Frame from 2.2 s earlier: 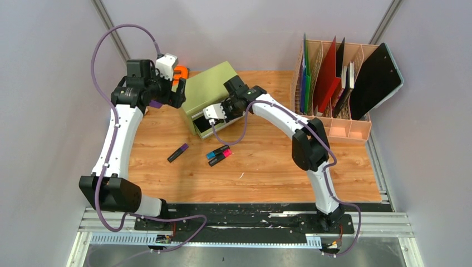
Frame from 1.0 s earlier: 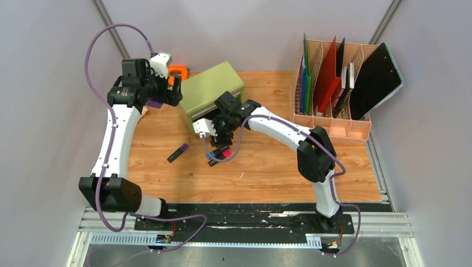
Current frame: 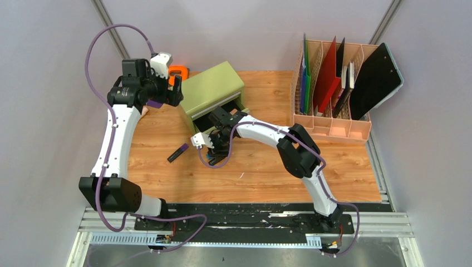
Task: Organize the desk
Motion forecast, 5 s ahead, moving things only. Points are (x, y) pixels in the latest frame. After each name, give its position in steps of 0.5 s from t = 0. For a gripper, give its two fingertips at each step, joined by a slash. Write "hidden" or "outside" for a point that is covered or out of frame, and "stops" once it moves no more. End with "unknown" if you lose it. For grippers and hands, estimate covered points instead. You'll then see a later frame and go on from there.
blue-capped highlighter: (218, 152) (218, 152) (218, 152) (218, 151) (218, 150) hidden hidden hidden hidden (217, 119) (217, 119)
robot's right gripper: (217, 160)/(214, 153) (215, 157)/(213, 150) (216, 157)/(214, 150) (219, 157)/(216, 150) (219, 155)/(217, 150) (221, 140)/(218, 135) (219, 118)/(216, 111) (223, 129)/(218, 114) (221, 151)/(214, 136) (224, 167)/(217, 153) (224, 167)/(221, 160)

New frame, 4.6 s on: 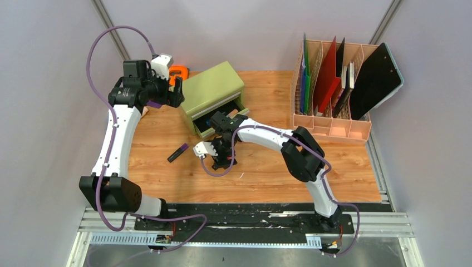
pink-capped highlighter: (222, 160) (222, 160) (218, 145) hidden hidden hidden hidden hidden hidden hidden hidden
robot's left gripper: (163, 93)/(183, 98) (163, 92)/(183, 98) (163, 92)/(183, 98) (163, 92)/(183, 98) (163, 92)/(183, 98) (156, 92)/(176, 97) (133, 91)/(155, 91) (125, 93)/(148, 92) (126, 96)/(149, 95) stops
robot's right gripper: (225, 169)/(218, 155) (224, 165)/(221, 161) (221, 149)/(218, 144) (218, 121)/(216, 115) (219, 126)/(214, 110) (210, 135)/(205, 119) (190, 147)/(183, 131) (189, 155)/(182, 142) (188, 155)/(183, 145) (190, 154)/(186, 147) (190, 154)/(188, 149)

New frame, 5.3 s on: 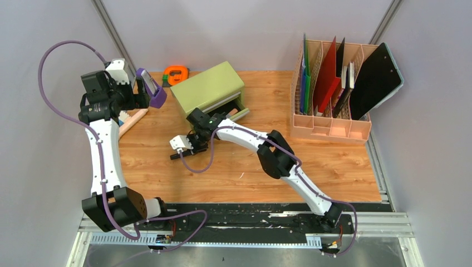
purple-capped highlighter: (182, 154) (194, 159) (200, 162) (200, 162) (205, 161) (208, 133) (209, 124) stops
robot's left gripper: (127, 98)/(149, 97) (128, 98)/(150, 97) (129, 98)/(150, 97) (129, 99)/(151, 98) (130, 98)/(152, 97) (132, 96)/(153, 95) (132, 96)/(153, 95) (135, 97)/(155, 96) (143, 94)/(160, 93) (148, 92)/(163, 88) (148, 91)/(164, 87)
robot's right gripper: (195, 154)/(193, 150) (216, 164)/(212, 156) (217, 167)/(212, 155) (209, 166)/(206, 157) (212, 164)/(210, 159) (222, 129)/(220, 124) (226, 125)/(222, 112) (225, 124)/(222, 107) (231, 129)/(230, 112) (233, 142)/(232, 127) (229, 143)/(228, 130)

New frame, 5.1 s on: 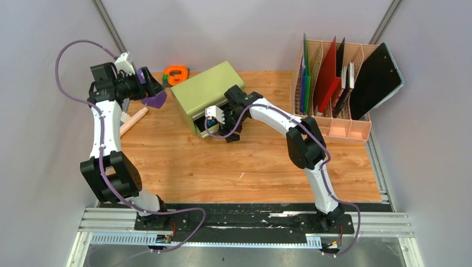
green cabinet drawer: (218, 117) (217, 114) (215, 112) (214, 111) (212, 109) stops
robot's left gripper: (148, 91)/(164, 87) (149, 92)/(164, 88) (148, 92)/(164, 89) (148, 94)/(165, 91) (148, 97)/(165, 95) (149, 98)/(165, 96) (149, 98)/(165, 96) (151, 97)/(167, 95) (165, 94)/(181, 94) (166, 93)/(182, 91) (174, 94)/(189, 92)
robot's right gripper: (228, 142)/(228, 129) (223, 139)/(225, 126) (216, 136)/(219, 122) (212, 136)/(217, 123) (206, 132)/(213, 120) (208, 128)/(215, 116) (209, 125)/(215, 111) (216, 133)/(221, 118) (229, 110)/(241, 94) (237, 77)/(253, 66) (231, 89)/(243, 85)

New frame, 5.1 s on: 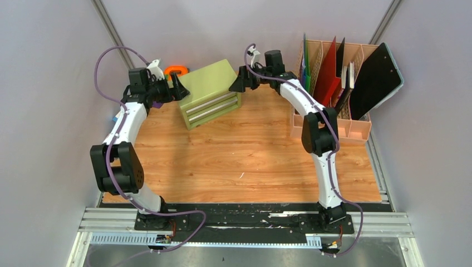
green drawer cabinet: (206, 93) (207, 92) (209, 90) (211, 88) (211, 86) (211, 86) (211, 86) (208, 83) stops
green cabinet drawer: (211, 108) (212, 108) (213, 106) (214, 104) (214, 102) (214, 102) (214, 102) (209, 98) stops
robot's left gripper: (175, 95)/(190, 93) (177, 98)/(191, 95) (179, 94)/(194, 92) (178, 83)/(194, 82) (170, 70)/(187, 73) (172, 89)/(188, 96) (168, 93)/(184, 102) (159, 86)/(177, 93) (152, 94)/(172, 98) (153, 99)/(174, 105) (159, 102)/(180, 108)
robot's right gripper: (230, 89)/(240, 86) (231, 98)/(238, 96) (223, 102)/(233, 96) (236, 96)/(249, 88) (239, 99)/(252, 89) (241, 102)/(254, 92) (243, 102)/(256, 91) (248, 98)/(262, 86) (258, 92)/(274, 82) (265, 113)/(282, 102) (271, 120)/(288, 107)

